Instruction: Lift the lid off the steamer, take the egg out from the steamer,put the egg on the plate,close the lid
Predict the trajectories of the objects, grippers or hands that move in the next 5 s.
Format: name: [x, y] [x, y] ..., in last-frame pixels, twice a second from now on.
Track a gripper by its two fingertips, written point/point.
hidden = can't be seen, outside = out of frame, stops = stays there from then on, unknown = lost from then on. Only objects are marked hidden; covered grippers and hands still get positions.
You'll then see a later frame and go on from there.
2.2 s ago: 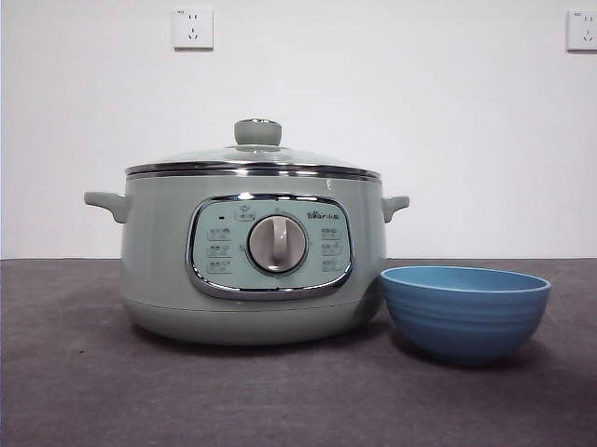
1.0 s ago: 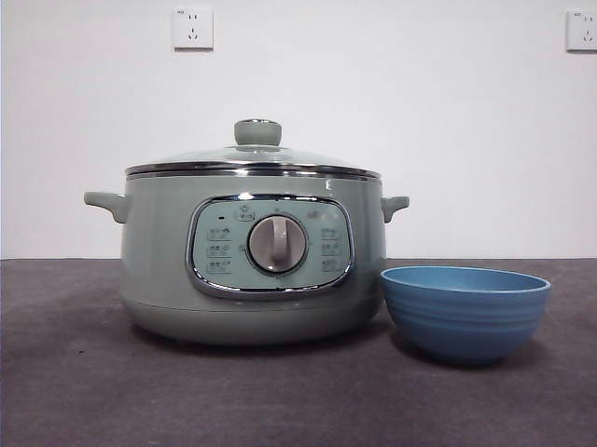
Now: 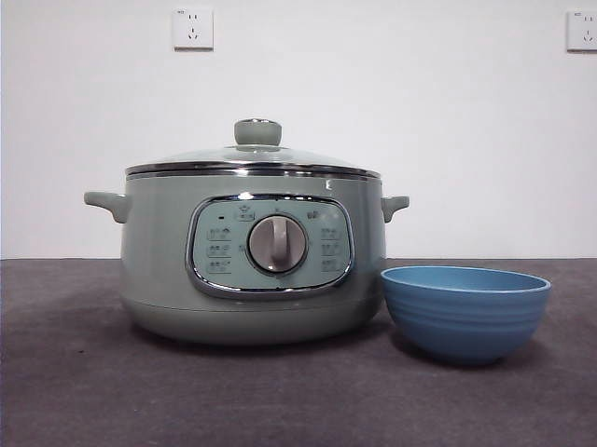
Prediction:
glass steamer lid with green knob: [254, 156] [254, 156] [254, 156] [254, 156] [254, 156] [254, 156] [254, 156] [254, 147] [254, 141] hidden hidden
left gripper: outside outside outside outside [227, 97]/[287, 68] [235, 145]/[296, 128] [241, 145]/[285, 141] [240, 131]/[285, 127] [239, 121]/[285, 117] outside outside
right gripper: outside outside outside outside outside outside outside outside outside [388, 22]/[449, 57] [247, 119]/[320, 151]

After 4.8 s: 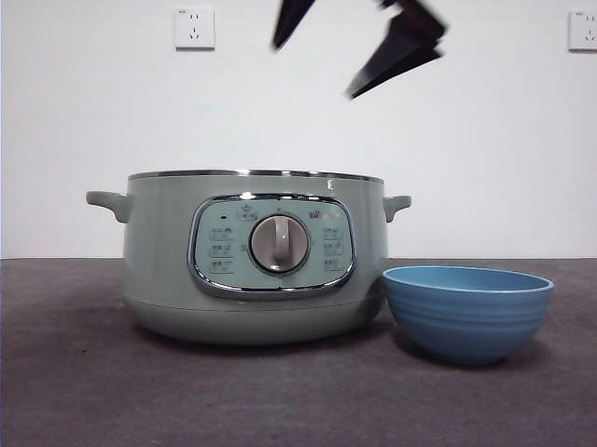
glass steamer lid with green knob: hidden hidden hidden hidden hidden hidden hidden hidden hidden [214, 51] [243, 125]
brown egg: hidden hidden hidden hidden [386, 39] [462, 174] [461, 284] hidden hidden hidden hidden
left gripper: outside outside outside outside outside outside outside outside outside [205, 13]/[251, 11] [234, 101]/[281, 98]
right gripper: [274, 49]/[349, 96] [215, 202]/[286, 217] [214, 254]/[284, 266] [250, 204]/[295, 214] [353, 43]/[400, 58] [427, 184]/[478, 190] [424, 301]/[476, 309] [426, 281]/[487, 292] [439, 75]/[506, 100] outside outside

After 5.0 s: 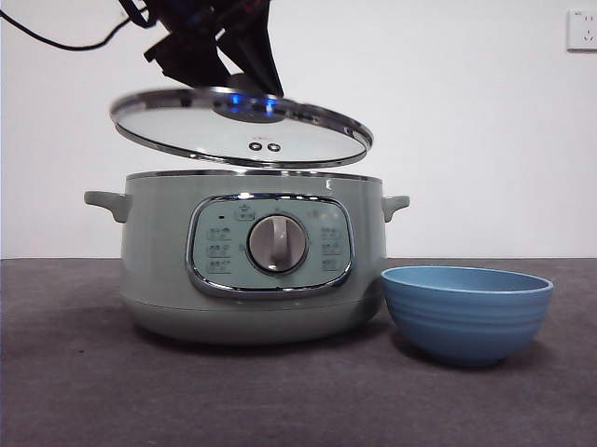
glass steamer lid with green knob: [243, 124] [250, 142] [254, 150] [257, 155] stops
left gripper: [234, 101]/[281, 97] [239, 121]/[286, 118] [241, 136]/[288, 133] [243, 144]/[290, 141] [239, 145]/[288, 142] [227, 112]/[280, 100] [218, 77]/[272, 54] outside outside outside outside

